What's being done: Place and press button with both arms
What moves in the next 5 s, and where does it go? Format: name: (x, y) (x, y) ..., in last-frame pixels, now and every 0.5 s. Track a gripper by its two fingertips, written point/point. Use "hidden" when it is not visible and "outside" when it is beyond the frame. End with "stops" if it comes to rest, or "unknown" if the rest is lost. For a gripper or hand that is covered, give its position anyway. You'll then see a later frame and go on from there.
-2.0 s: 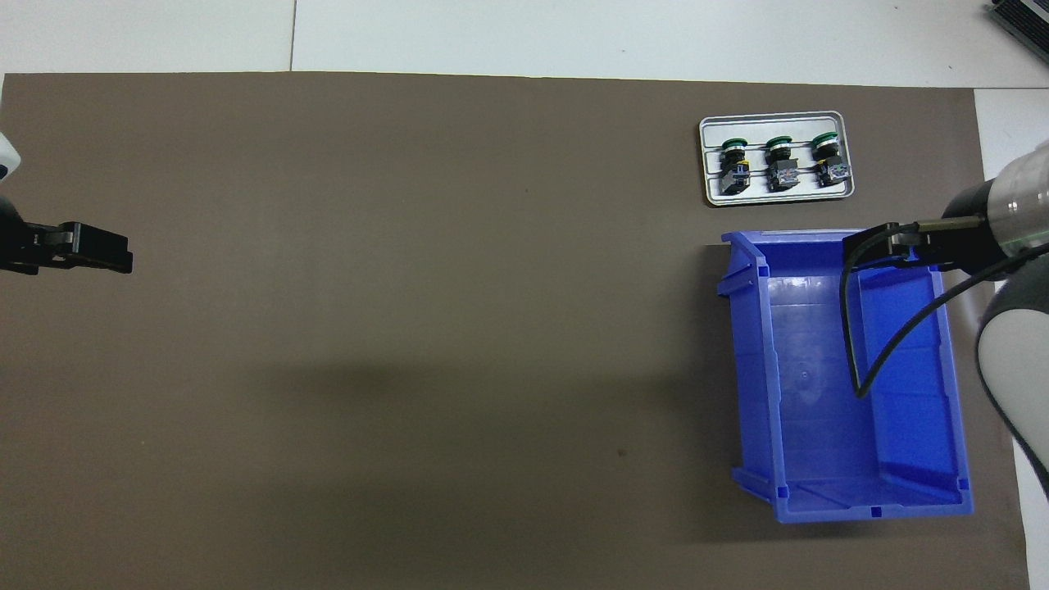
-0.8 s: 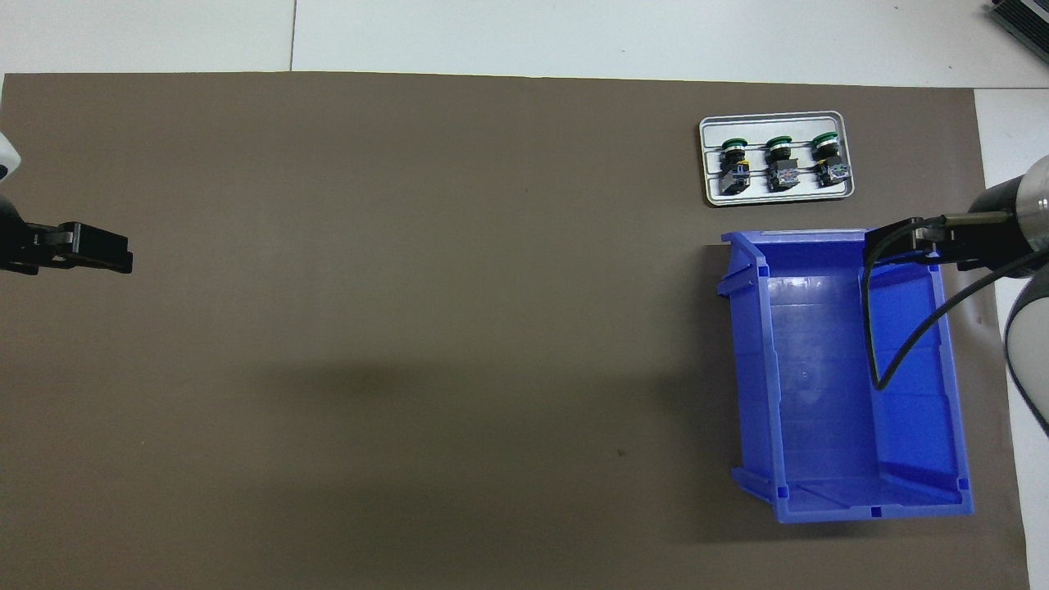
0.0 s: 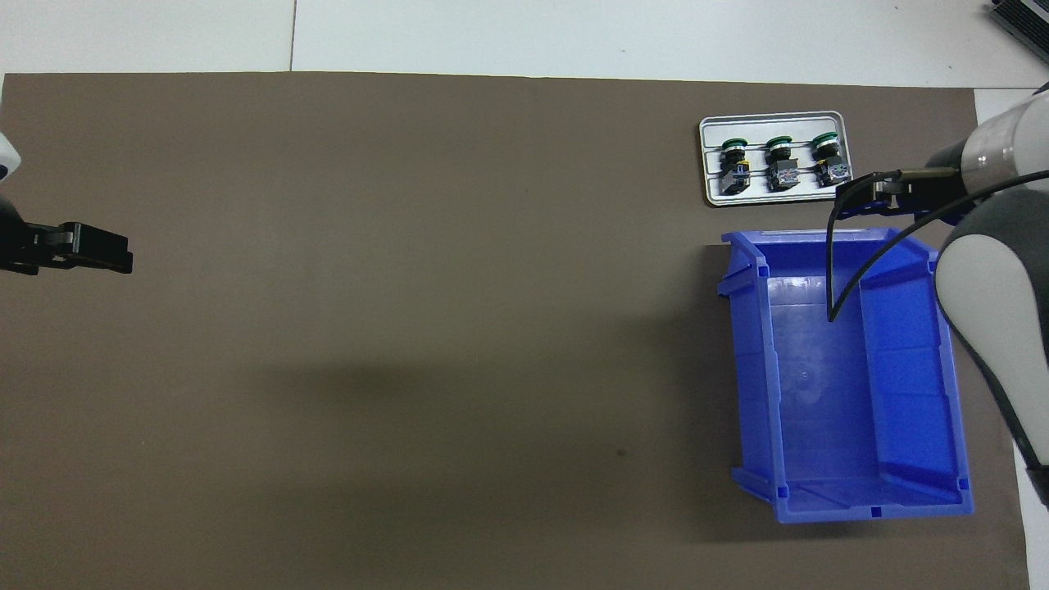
green push button: (782, 162) (782, 162) (782, 162) (782, 162) (782, 162) (782, 162) (783, 160) (788, 147) (733, 137) (613, 166) hidden
robot's right gripper: (917, 213)/(842, 211) (872, 166)/(809, 163) (844, 146)/(789, 147) (817, 150)/(768, 152) (811, 147)/(766, 152) (800, 158)/(760, 162) (791, 158)/(768, 161) (820, 137)/(796, 134) (750, 148)/(728, 133) (632, 180)/(617, 156) (510, 255)/(502, 227)

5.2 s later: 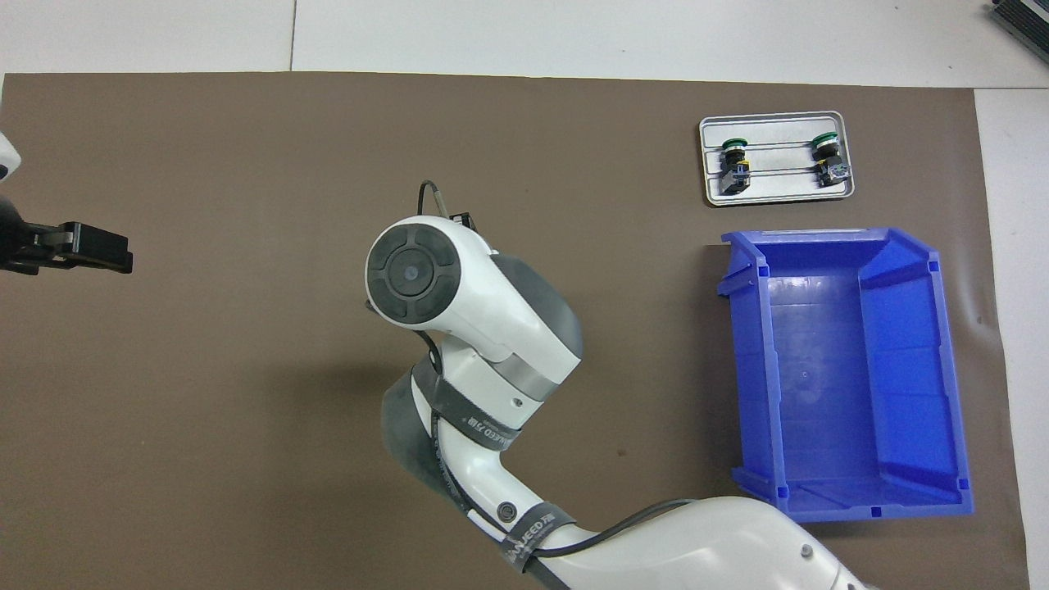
robot's left gripper: (120, 261)/(31, 264) (120, 261)/(31, 264) (120, 261)/(31, 264) (120, 261)/(31, 264) (120, 261)/(31, 264) (129, 261)/(40, 262) (249, 267)/(167, 241) (358, 302)/(309, 241) (423, 355)/(407, 285) (438, 350)/(427, 284) (477, 362)/(468, 303)
robot's right gripper: (485, 284)/(479, 256) (460, 310)/(459, 284) (454, 332)/(451, 308) (463, 341)/(461, 310) (491, 304)/(493, 243) (588, 270)/(573, 204) (717, 271)/(675, 208) (869, 276)/(795, 237) (965, 257)/(875, 246) (964, 256)/(874, 248) (953, 256)/(862, 249)

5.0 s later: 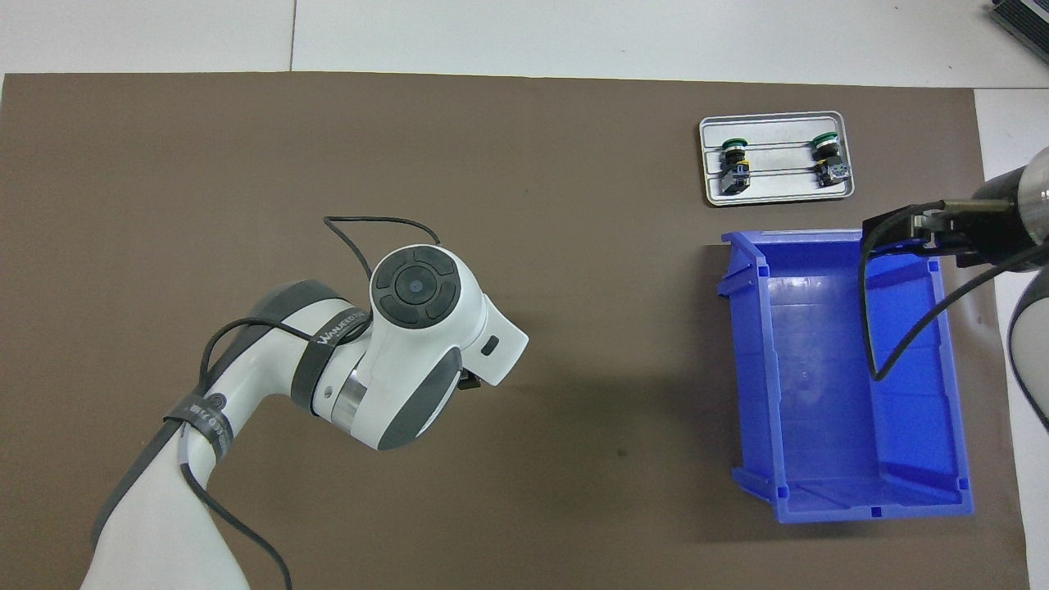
robot's left gripper: (476, 362)/(467, 302) (472, 352)/(464, 295) (475, 349)/(466, 293) (475, 349)/(464, 304) (476, 343)/(467, 305) (472, 331)/(468, 311) (466, 319)/(461, 299) (396, 264)/(387, 242) (312, 257)/(303, 235) (266, 266)/(259, 245) (279, 303)/(270, 283)
robot's right gripper: (954, 256)/(864, 249) (959, 253)/(868, 246) (971, 251)/(878, 243) (976, 260)/(883, 252) (972, 265)/(880, 257) stops

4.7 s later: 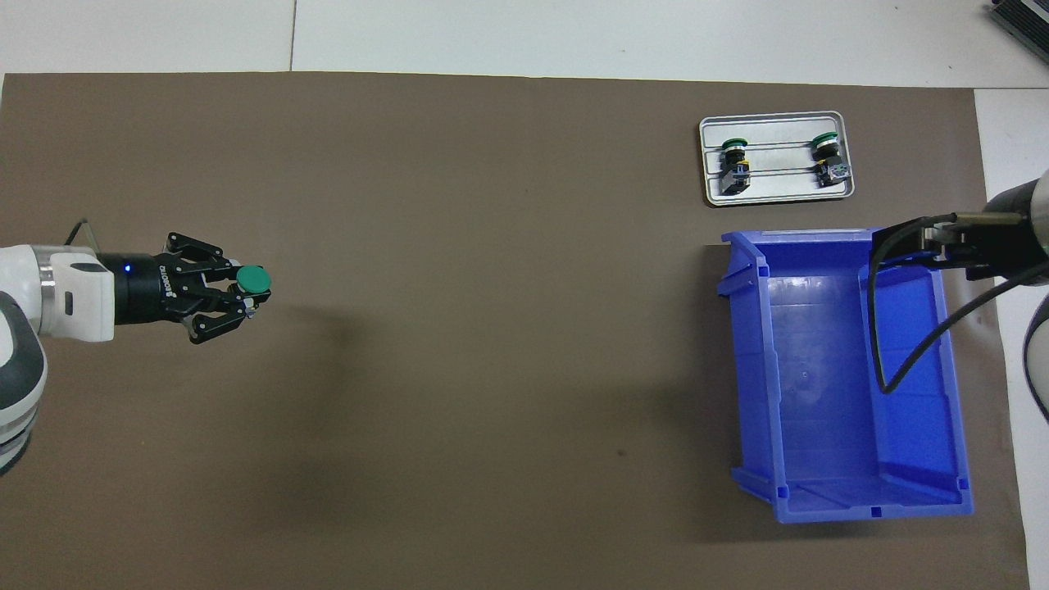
green push button: (252, 284) (276, 297) (313, 298) (370, 281) (401, 275) (410, 264) (439, 290) (449, 311) stops
robot's left gripper: (263, 289)/(255, 269) (289, 306)/(279, 287) (321, 297)/(310, 281) (390, 279)/(377, 263) (415, 267)/(402, 251) (436, 263)/(423, 247) (463, 296)/(452, 279) (463, 313)/(452, 295) (462, 328)/(446, 301) (461, 346)/(433, 297) (462, 352)/(434, 303)

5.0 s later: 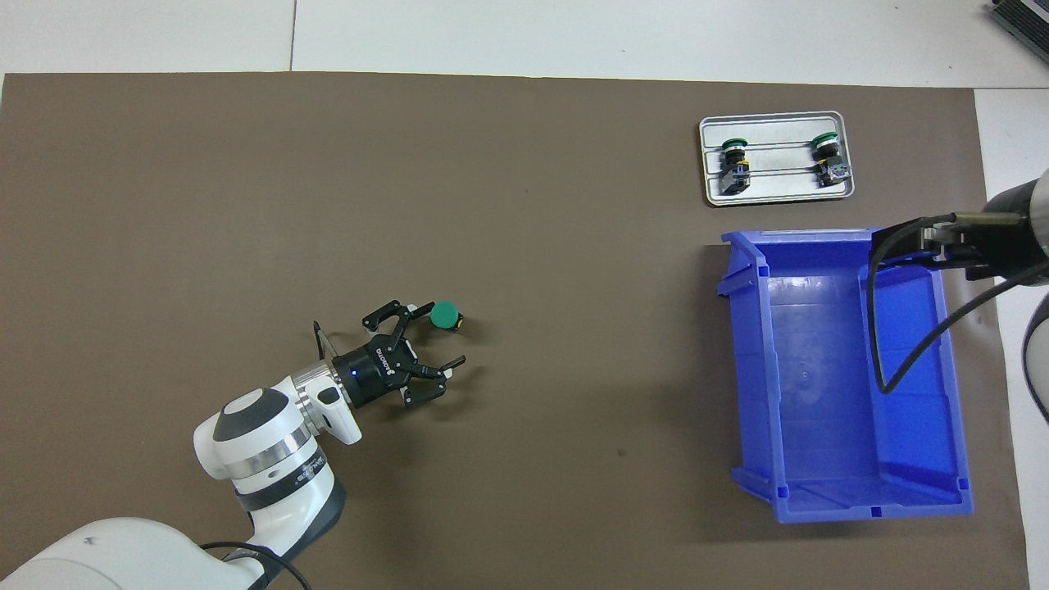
robot's left gripper: (461, 353)/(433, 304) (433, 348)/(405, 300) (350, 307)/(322, 260) (287, 219)/(258, 176) (257, 165)/(229, 127) (208, 170)/(171, 137) (164, 207)/(95, 180) (160, 263)/(77, 250) (141, 286)/(55, 279) (133, 265)/(44, 260) (138, 249)/(59, 244)

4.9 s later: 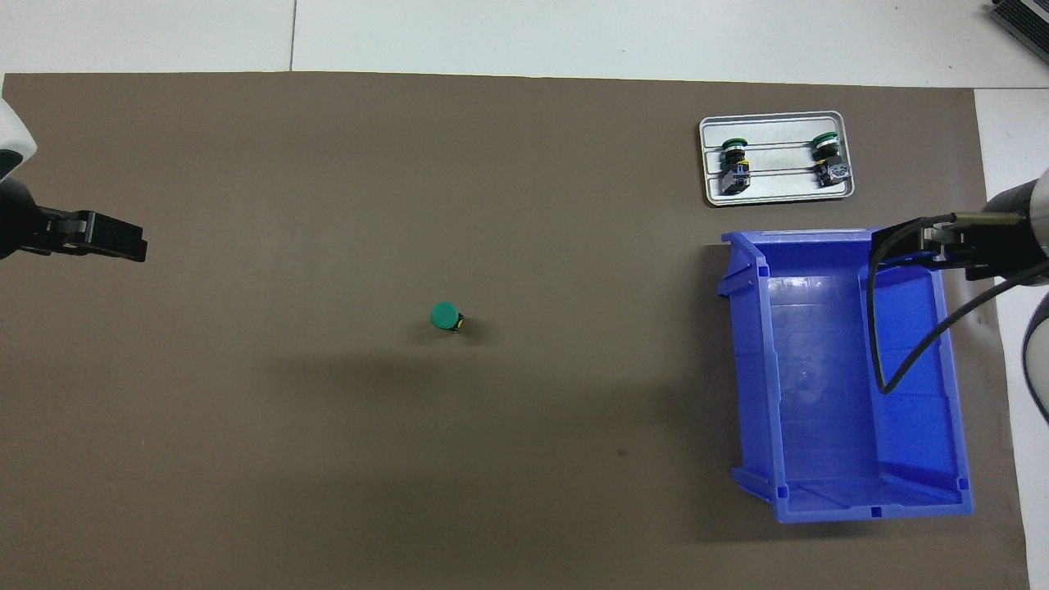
robot's left gripper: (136, 248)/(46, 243) (186, 252)/(167, 251) (353, 247)/(353, 247) (409, 270)/(408, 270) (451, 297)/(450, 297) (448, 306)/(448, 306) (447, 310)/(446, 310) (447, 310)/(447, 310) (401, 277)/(400, 277) (238, 248)/(237, 248) (157, 248)/(135, 248)

